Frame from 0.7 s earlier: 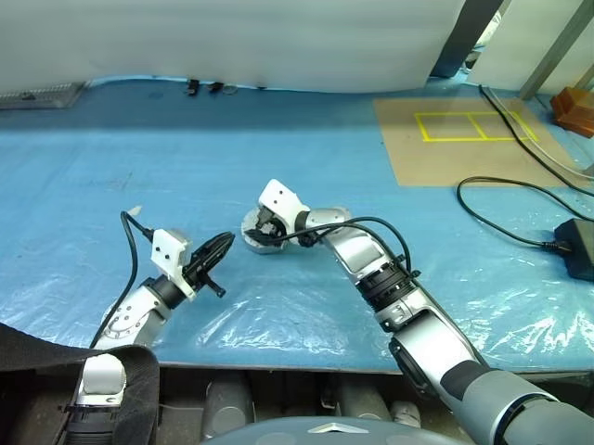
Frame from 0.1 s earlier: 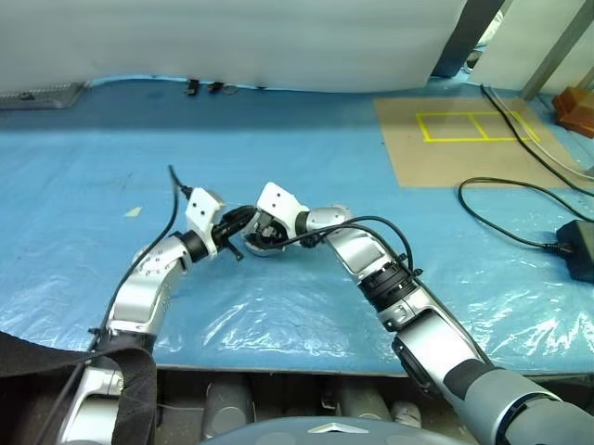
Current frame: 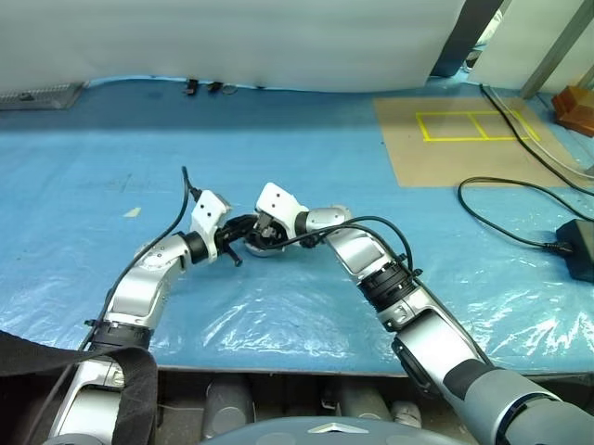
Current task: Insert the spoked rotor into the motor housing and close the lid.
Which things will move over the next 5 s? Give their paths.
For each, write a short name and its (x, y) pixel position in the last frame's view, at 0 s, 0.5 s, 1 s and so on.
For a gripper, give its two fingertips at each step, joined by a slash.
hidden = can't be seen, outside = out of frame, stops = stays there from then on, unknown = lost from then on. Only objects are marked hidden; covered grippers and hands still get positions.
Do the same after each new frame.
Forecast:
round silver motor housing with lid: (265, 233) (267, 234) (267, 234) (268, 233) (269, 233) (267, 234) (263, 235) (255, 233) (245, 230) (237, 208) (227, 182)
left gripper: (256, 216)/(258, 221) (260, 216)/(261, 221) (259, 217)/(261, 222) (258, 219)/(260, 223) (263, 224)/(266, 228) (258, 223)/(261, 228) (253, 220)/(256, 225) (239, 213)/(242, 217) (215, 203)/(219, 206) (210, 200)/(214, 203) (217, 196)/(220, 202)
right gripper: (246, 238)/(260, 214) (247, 243)/(261, 215) (244, 242)/(260, 212) (247, 231)/(264, 201) (272, 210)/(292, 193) (275, 223)/(287, 218) (270, 228)/(276, 231) (266, 225)/(271, 230) (259, 220)/(266, 227) (254, 201)/(260, 208) (247, 176)/(252, 184)

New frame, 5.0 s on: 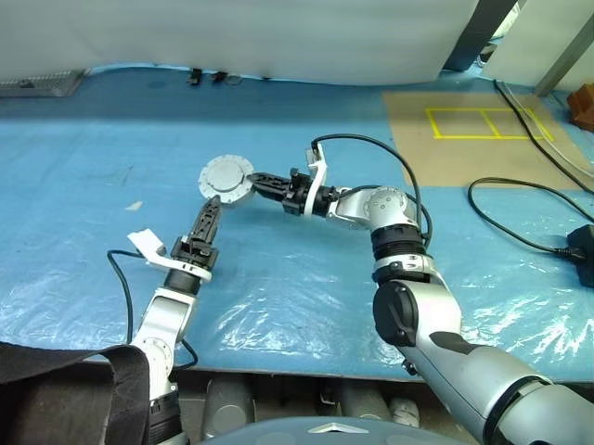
round silver motor housing with lid: (227, 182) (217, 191) (211, 193) (191, 194) (148, 205) (121, 211) (118, 215) (114, 218) (111, 221) (109, 223) (106, 227)
left gripper: (217, 196)/(220, 202) (217, 190)/(220, 201) (215, 184)/(218, 197) (193, 183)/(197, 195) (147, 194)/(152, 205) (118, 199)/(124, 208) (108, 202)/(120, 212) (98, 204)/(116, 216) (100, 195)/(124, 196) (133, 174)/(164, 160) (200, 178)/(235, 195)
right gripper: (247, 176)/(252, 184) (239, 187)/(245, 194) (235, 188)/(241, 195) (231, 178)/(238, 186) (230, 170)/(236, 177) (228, 166)/(234, 172) (229, 169)/(234, 175) (230, 172)/(235, 177) (236, 176)/(242, 180) (256, 184)/(267, 179) (285, 190)/(309, 169)

